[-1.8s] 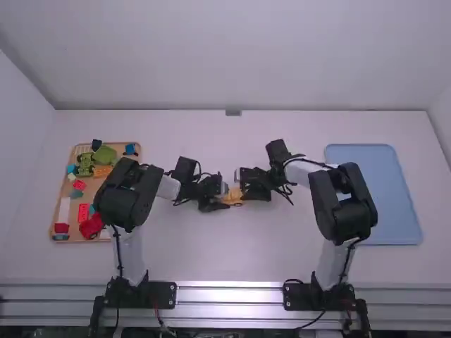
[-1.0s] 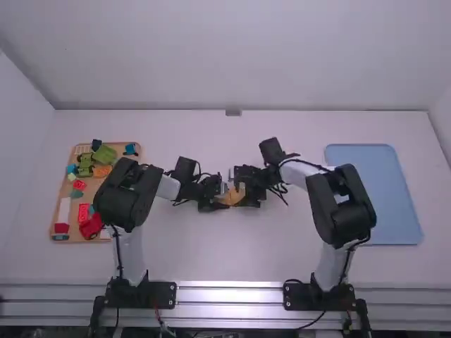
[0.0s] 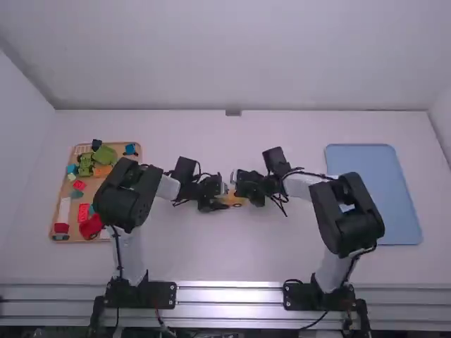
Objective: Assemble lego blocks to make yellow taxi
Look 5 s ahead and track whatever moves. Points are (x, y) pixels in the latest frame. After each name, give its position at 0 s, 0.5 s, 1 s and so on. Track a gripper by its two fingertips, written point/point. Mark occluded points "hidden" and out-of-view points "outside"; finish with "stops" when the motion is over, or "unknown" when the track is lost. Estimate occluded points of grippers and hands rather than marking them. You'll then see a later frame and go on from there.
robot's left gripper: (228, 192)/(228, 207) (228, 192)/(229, 206) (226, 182)/(227, 207) (199, 156)/(212, 175) (162, 144)/(191, 148) (105, 176)/(138, 161) (70, 196)/(99, 168) (75, 185)/(102, 160) (84, 155)/(108, 132) (90, 164)/(104, 148) (96, 179)/(105, 165)
robot's right gripper: (235, 195)/(235, 195) (234, 198)/(237, 177) (234, 165)/(243, 137) (228, 161)/(234, 131) (226, 151)/(233, 120) (212, 155)/(218, 126) (201, 156)/(206, 123) (194, 150)/(196, 120) (200, 148)/(205, 120) (224, 134)/(233, 108) (225, 134)/(234, 108)

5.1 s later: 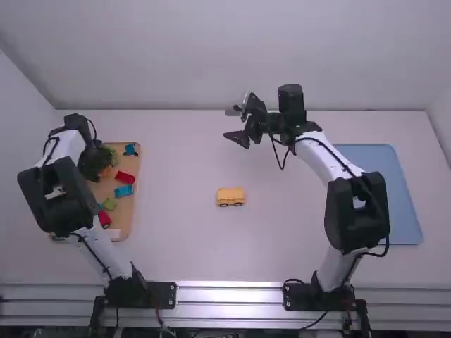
orange-yellow lego brick: (102, 171) (102, 171) (101, 171) hidden hidden (135, 122) (192, 142) (209, 144) (210, 141) (211, 139) (214, 118)
robot's left gripper: (97, 180)/(105, 166) (99, 177)/(106, 163) (104, 177)/(110, 164) (105, 180)/(109, 170) (105, 175)/(108, 169) (115, 129)/(121, 123) (203, 150)/(208, 155) (211, 148)/(214, 156) (212, 143)/(215, 150) (212, 143)/(215, 149) (205, 127)/(217, 149)
robot's right gripper: (224, 134)/(233, 108) (225, 134)/(234, 108) (222, 136)/(230, 109) (222, 136)/(230, 109) (220, 135)/(230, 109) (215, 135)/(223, 110) (212, 151)/(205, 126) (208, 150)/(203, 136) (207, 147)/(203, 137) (209, 143)/(207, 137) (210, 115)/(213, 110)

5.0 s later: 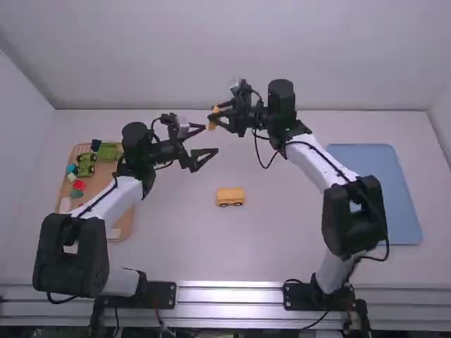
orange-yellow lego brick: (214, 118) hidden (271, 186) (267, 192) stops
robot's left gripper: (205, 127)/(217, 149) (193, 130)/(212, 141) (197, 145)/(207, 169) (204, 162)/(207, 192) (204, 160)/(207, 190) (211, 166)/(213, 195) (214, 168)/(218, 195) (214, 169)/(218, 196) (215, 173)/(219, 199) stops
robot's right gripper: (210, 115)/(213, 110) (251, 158)/(258, 153) (261, 188)/(264, 182) (259, 196)/(260, 190) (256, 205)/(261, 182) (258, 189)/(265, 166) (257, 197)/(265, 173) (264, 201)/(274, 181) (263, 198)/(267, 183) (260, 194)/(264, 184) (263, 196)/(266, 187)

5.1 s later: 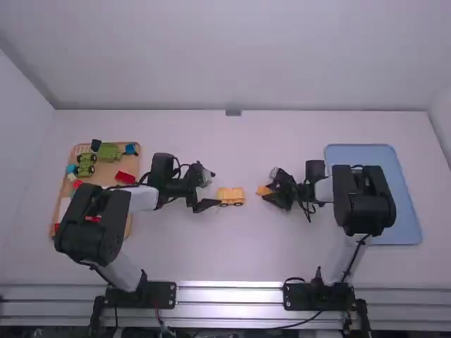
orange-yellow lego brick: (265, 191) (260, 190) (256, 189) (252, 189) (252, 188) (246, 192) (239, 196) (235, 198) stops
robot's left gripper: (215, 176)/(221, 201) (217, 177)/(222, 203) (223, 185)/(227, 210) (233, 184)/(236, 205) (228, 188)/(231, 212) (229, 190)/(231, 204) (230, 198)/(230, 212) stops
robot's right gripper: (263, 196)/(267, 187) (264, 195)/(267, 189) (255, 190)/(257, 183) (251, 193)/(253, 186) (251, 192)/(253, 185) (244, 196)/(245, 188) (238, 195)/(239, 187) (233, 202)/(233, 194) (230, 203)/(230, 195) (231, 203)/(231, 195) (225, 204)/(226, 197)

